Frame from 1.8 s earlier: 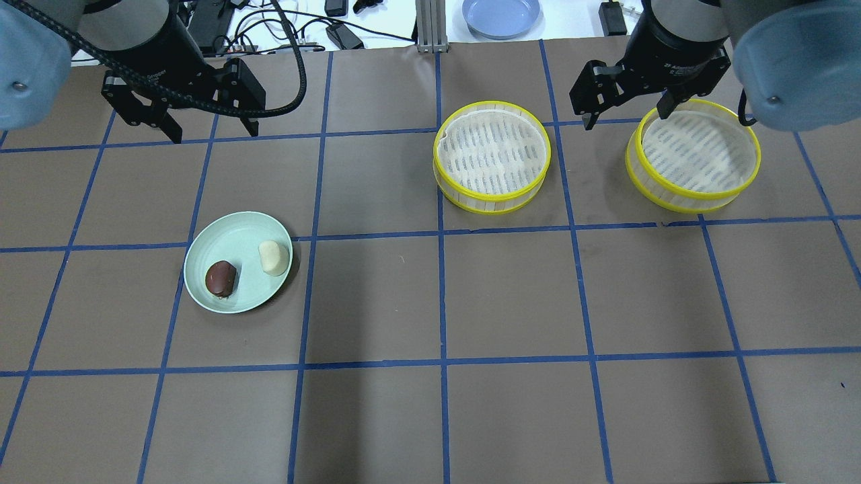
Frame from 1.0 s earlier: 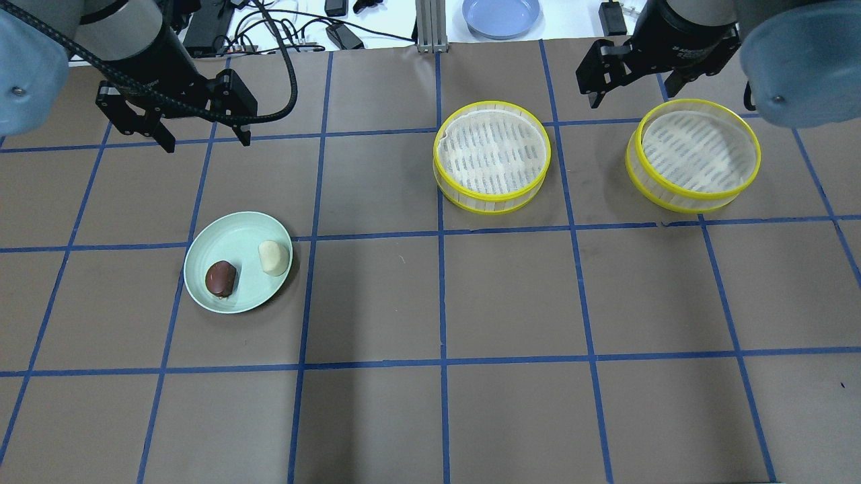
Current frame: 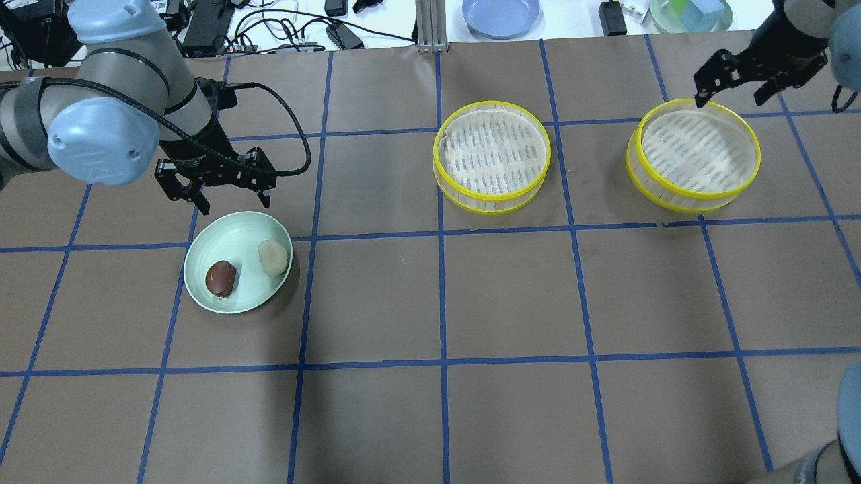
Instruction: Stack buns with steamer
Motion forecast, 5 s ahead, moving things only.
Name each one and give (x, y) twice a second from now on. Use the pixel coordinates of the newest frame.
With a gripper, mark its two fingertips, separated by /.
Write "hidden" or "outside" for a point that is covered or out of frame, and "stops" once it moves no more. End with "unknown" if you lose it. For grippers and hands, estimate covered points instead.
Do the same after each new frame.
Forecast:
white bun: (272, 257) (272, 257) (272, 257) (272, 257) (287, 224) (304, 187) (322, 151) (373, 141) (434, 139) (471, 138) (488, 155)
yellow-rimmed steamer basket: (693, 156) (693, 156) (693, 156) (693, 156) (693, 154) (694, 153) (694, 151) (691, 143) (687, 133) (677, 126) (662, 123)
robot's left gripper: (210, 212)/(266, 204) (230, 230)/(281, 223) (241, 243)/(289, 236) (246, 260)/(287, 254) (261, 257)/(272, 256) (261, 224)/(266, 223) (301, 158)/(304, 157) (395, 119)/(398, 116) (452, 131)/(454, 129) (459, 146)/(473, 136) (446, 146)/(483, 118)
robot's right gripper: (699, 103)/(754, 101) (763, 132)/(813, 128) (756, 137)/(803, 133) (736, 143)/(777, 140) (728, 147)/(759, 144) (739, 147)/(747, 147) (748, 142)/(752, 141) (763, 128)/(767, 128) (760, 121)/(765, 121) (741, 113)/(746, 113) (724, 108)/(729, 108)

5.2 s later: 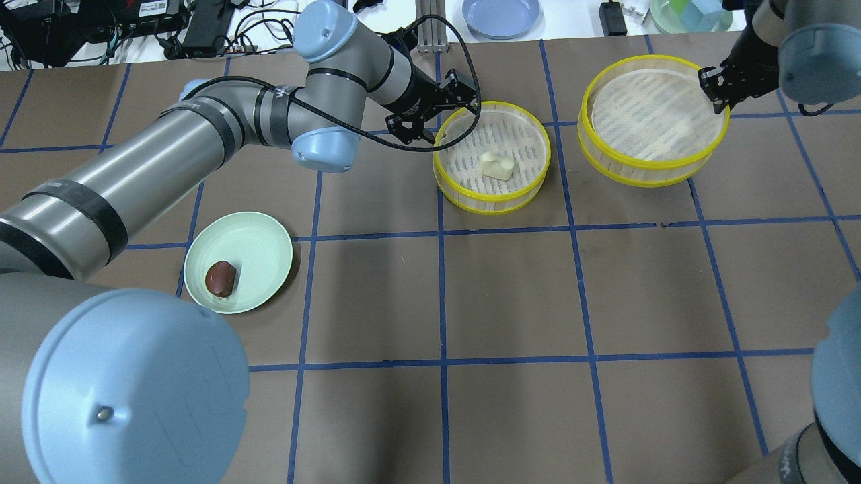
brown bun: (221, 278) (221, 278) (221, 278) (221, 278) (221, 278) (221, 278) (221, 278) (220, 278) (218, 273) (230, 235) (284, 165)
yellow-rimmed steamer basket: (654, 121) (597, 116) (544, 124) (500, 132) (497, 135) stops
robot's left gripper: (435, 138)/(475, 112) (318, 117)/(366, 103) (186, 124)/(242, 121) (172, 197)/(225, 196) (191, 247)/(241, 245) (204, 266)/(251, 266) (201, 271)/(246, 276) (201, 271)/(245, 276) (217, 264)/(233, 266) (223, 228)/(227, 228) (276, 157)/(279, 156)
robot's right gripper: (718, 108)/(723, 108) (667, 109)/(672, 109) (593, 123)/(598, 124) (562, 138)/(566, 139) (556, 142)/(561, 143) (555, 142)/(559, 143) (555, 144)/(559, 145) (548, 144)/(566, 149) (535, 123)/(581, 135) (558, 113)/(620, 120) (578, 121)/(650, 116)

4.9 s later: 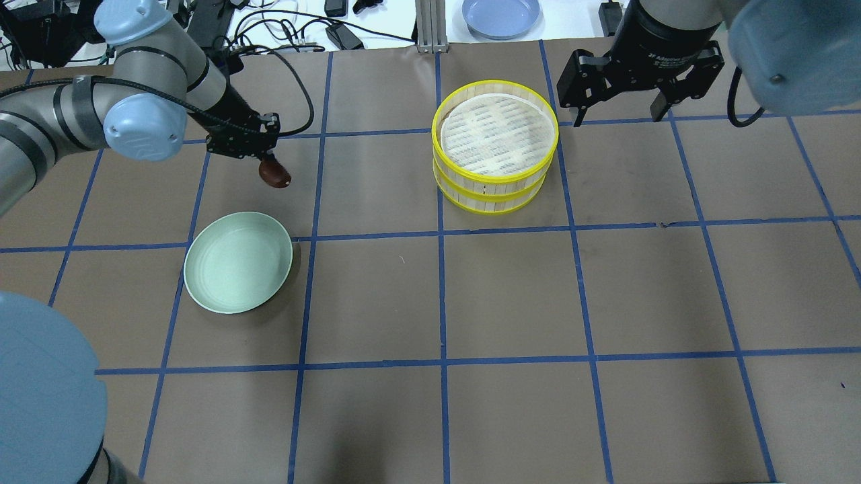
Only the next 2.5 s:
brown bun: (274, 172) (366, 103) (437, 100) (463, 121) (464, 132) (464, 132)
robot's left gripper: (268, 165)/(271, 164) (354, 94)/(356, 92) (431, 92)/(433, 89) (453, 115)/(462, 103) (435, 104)/(467, 60) (352, 93)/(398, 71)
robot's right gripper: (578, 120)/(650, 117) (572, 121)/(644, 115) (574, 119)/(646, 114) (582, 139)/(655, 132) (584, 149)/(657, 142) (584, 149)/(657, 142)

